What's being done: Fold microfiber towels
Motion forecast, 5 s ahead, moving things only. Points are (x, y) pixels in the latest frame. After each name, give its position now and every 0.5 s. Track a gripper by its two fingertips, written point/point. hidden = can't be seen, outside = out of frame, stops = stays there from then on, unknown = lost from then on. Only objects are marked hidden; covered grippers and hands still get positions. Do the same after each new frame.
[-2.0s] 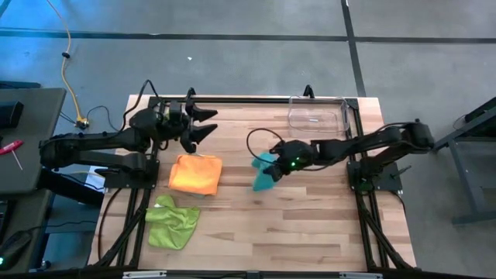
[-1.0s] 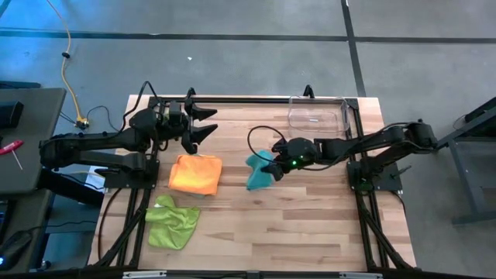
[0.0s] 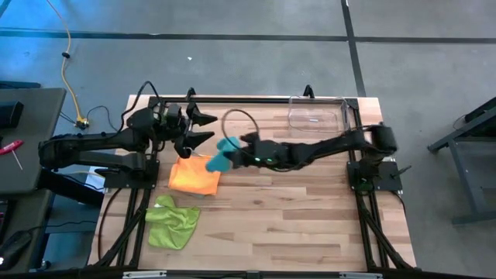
teal microfiber towel: (223, 156) (210, 161) (197, 167) (194, 170) (197, 169) stops
robot's left gripper: (217, 119)/(214, 133) (202, 113)/(196, 129) (197, 113)/(191, 128) (198, 111)/(192, 127) (197, 111)/(192, 127) (198, 114)/(191, 130) (201, 120)/(193, 136) (212, 132)/(209, 146) (215, 158)/(212, 172) (196, 189)/(190, 204) (185, 205)/(180, 219)
robot's right gripper: (226, 154)/(226, 154) (188, 155)/(188, 155) (193, 174)/(193, 174) (205, 174)/(205, 174) (205, 167)/(212, 166) (237, 176)/(246, 169) (267, 179)/(274, 171) (276, 164)/(280, 156) (278, 162)/(282, 152) (279, 153)/(283, 144) (279, 151)/(283, 142)

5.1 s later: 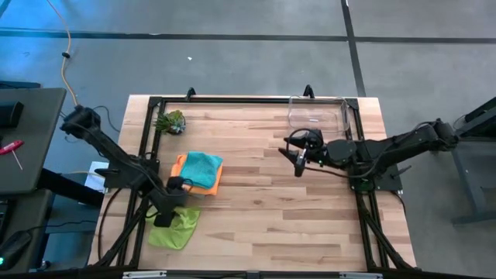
green microfiber towel: (171, 223) (171, 223) (171, 223) (179, 224) (205, 221) (273, 199) (270, 180) (264, 184) stops
robot's left gripper: (184, 204)/(180, 217) (183, 209)/(180, 216) (179, 213)/(179, 213) (183, 212)/(183, 212) (211, 211)/(211, 211) (269, 176)/(269, 176) (252, 184)/(252, 184) (243, 211)/(243, 211) (243, 210)/(243, 210) (246, 208)/(246, 209) (246, 189)/(244, 200)
robot's right gripper: (278, 149)/(283, 140) (278, 144)/(284, 136) (278, 144)/(284, 136) (277, 147)/(282, 139) (275, 159)/(278, 150) (296, 142)/(294, 133) (287, 157)/(289, 149) (273, 178)/(278, 170) (278, 178)/(282, 169) (278, 175)/(282, 167) (278, 173)/(282, 165)

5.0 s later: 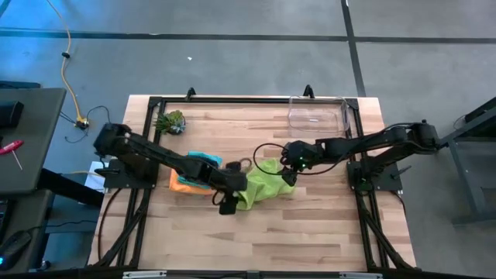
robot's left gripper: (246, 190)/(245, 202) (245, 185)/(245, 198) (242, 187)/(242, 199) (246, 186)/(247, 198) (246, 185)/(247, 197) (243, 172)/(244, 184) (244, 169)/(245, 181) (249, 173)/(250, 186) (250, 176)/(250, 189) (252, 178)/(250, 191) (253, 166)/(252, 181)
robot's right gripper: (278, 173)/(282, 165) (278, 171)/(282, 163) (286, 173)/(292, 165) (291, 179)/(297, 173) (295, 180)/(297, 177) (294, 171)/(294, 171) (282, 160)/(282, 160) (284, 166)/(284, 166) (280, 166)/(280, 166) (278, 170)/(278, 170) (279, 172)/(279, 172)

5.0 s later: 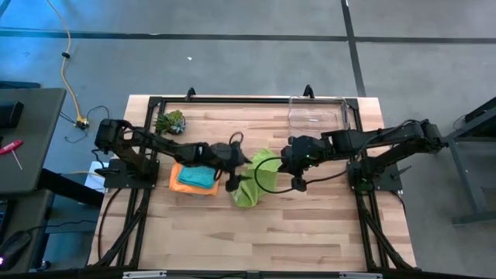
green microfiber towel: (257, 178) (257, 178) (256, 179) (255, 180) (258, 172) (262, 150) (267, 138) (269, 151) (270, 167) (270, 181) (271, 185)
robot's left gripper: (252, 165)/(252, 179) (255, 169)/(253, 182) (246, 174)/(245, 180) (239, 181)/(239, 181) (237, 166)/(237, 166) (232, 130)/(232, 130) (230, 118)/(230, 118) (235, 165)/(235, 165) (237, 197)/(237, 197) (235, 213)/(235, 213) (231, 216)/(231, 216)
robot's right gripper: (279, 172)/(279, 172) (276, 171)/(276, 171) (280, 171)/(280, 171) (278, 165)/(278, 165) (285, 154)/(285, 154) (298, 135)/(298, 135) (305, 130)/(305, 130) (303, 172)/(303, 172) (302, 195)/(302, 195) (306, 210)/(306, 210) (305, 216)/(305, 216)

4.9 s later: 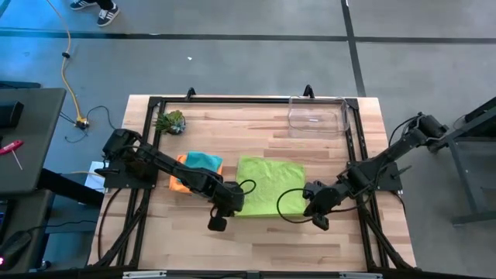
green microfiber towel: (270, 187) (271, 180) stops
robot's left gripper: (233, 217)/(233, 217) (234, 195)/(234, 195) (243, 166)/(243, 166) (245, 164)/(245, 164) (243, 157)/(243, 157) (241, 154)/(241, 155) (238, 141)/(239, 150) (241, 144)/(244, 154) (241, 159)/(242, 169) (242, 151)/(244, 160) (257, 148)/(260, 156)
robot's right gripper: (305, 216)/(305, 216) (311, 197)/(311, 197) (313, 179)/(313, 179) (311, 176)/(311, 176) (311, 171)/(311, 171) (313, 171)/(313, 171) (311, 169)/(311, 169) (307, 172)/(314, 166) (305, 172)/(312, 164) (301, 162)/(309, 154) (301, 160)/(309, 152)

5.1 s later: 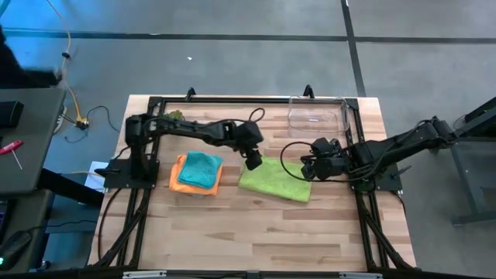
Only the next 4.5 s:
green microfiber towel: (274, 178) (274, 178) (274, 178) (274, 178) (274, 178) (274, 178) (274, 178) (274, 177) (269, 177) (264, 177)
robot's left gripper: (258, 148)/(261, 156) (261, 151)/(263, 156) (260, 153)/(262, 157) (258, 151)/(261, 159) (260, 154)/(261, 155) (259, 152)/(260, 154) (258, 149)/(261, 159) (259, 157)/(259, 158) (252, 158)/(252, 158) (240, 164)/(240, 165)

